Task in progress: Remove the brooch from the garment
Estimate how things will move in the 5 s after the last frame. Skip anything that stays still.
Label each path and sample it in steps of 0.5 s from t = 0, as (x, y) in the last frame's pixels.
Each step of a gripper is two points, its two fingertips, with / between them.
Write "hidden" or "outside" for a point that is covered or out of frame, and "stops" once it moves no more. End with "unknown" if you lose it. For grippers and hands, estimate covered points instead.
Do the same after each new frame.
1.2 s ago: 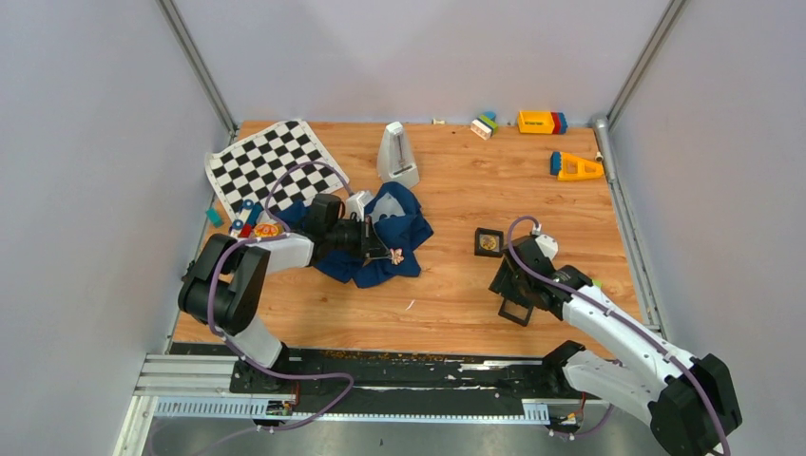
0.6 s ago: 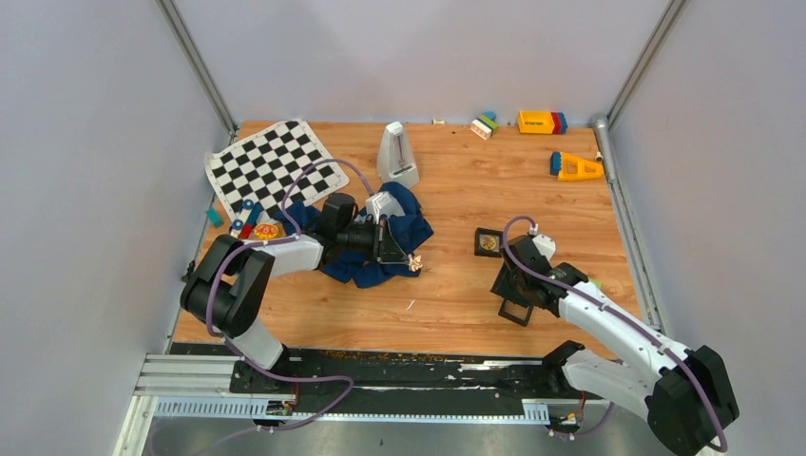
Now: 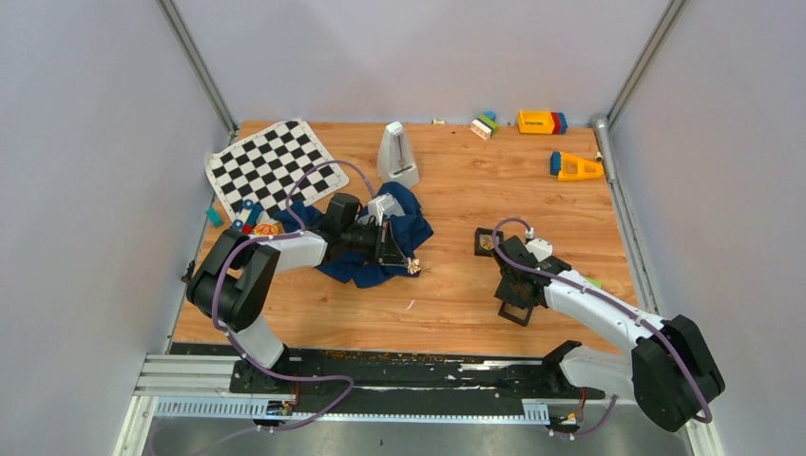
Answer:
small pink-gold brooch: (413, 265) (413, 265) (420, 264) (425, 268) (422, 264) (420, 257) (425, 257) (430, 268) (436, 277) hidden hidden
black square display box: (516, 309) (501, 302) (470, 294) (453, 290) (444, 287) stops
robot's left gripper: (408, 263)/(408, 263) (408, 264)/(408, 264) (415, 258)/(415, 258) (420, 267)/(420, 267) (424, 264)/(424, 264) (413, 257)/(413, 257) (420, 257)/(420, 257) (427, 268)/(427, 268) (429, 276)/(429, 276) (433, 279)/(433, 279) (434, 282)/(437, 300)
robot's right gripper: (503, 297)/(509, 300) (491, 289)/(492, 290) (457, 280)/(458, 281) (447, 277)/(448, 277) stops

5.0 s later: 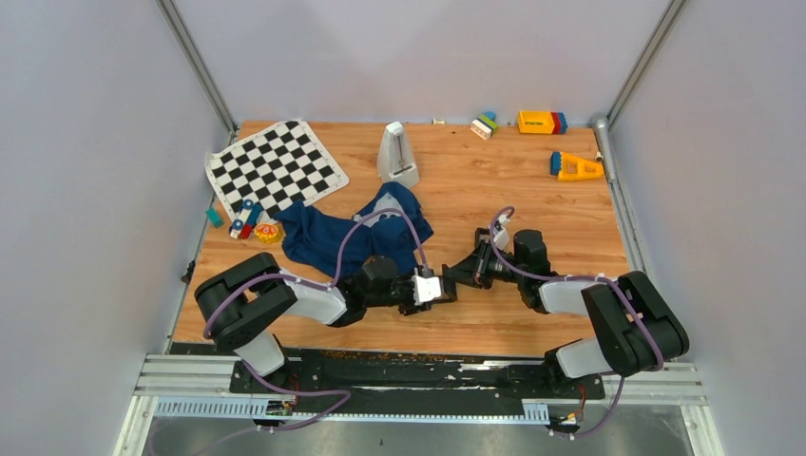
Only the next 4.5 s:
small pink-gold brooch: hidden (451, 286) (481, 284) (504, 279) (516, 270) (523, 265) stops
black square display box: (440, 290) (453, 287) (482, 284) (504, 279) (516, 270) (523, 265) stops
robot's left gripper: (434, 284)/(437, 302) (434, 274)/(438, 298) (417, 259)/(427, 278) (410, 254)/(422, 272) (400, 249)/(414, 265) (363, 221)/(391, 239) (261, 216)/(297, 211) (263, 227)/(296, 224) (268, 212)/(300, 211) (268, 213)/(301, 212)
robot's right gripper: (444, 273)/(444, 273) (452, 270)/(453, 271) (478, 271)/(479, 272) (499, 266)/(501, 267) (514, 250)/(519, 254) (513, 220)/(545, 239) (527, 227)/(561, 238) (525, 230)/(559, 237) (540, 219)/(575, 229) (539, 219)/(574, 228)

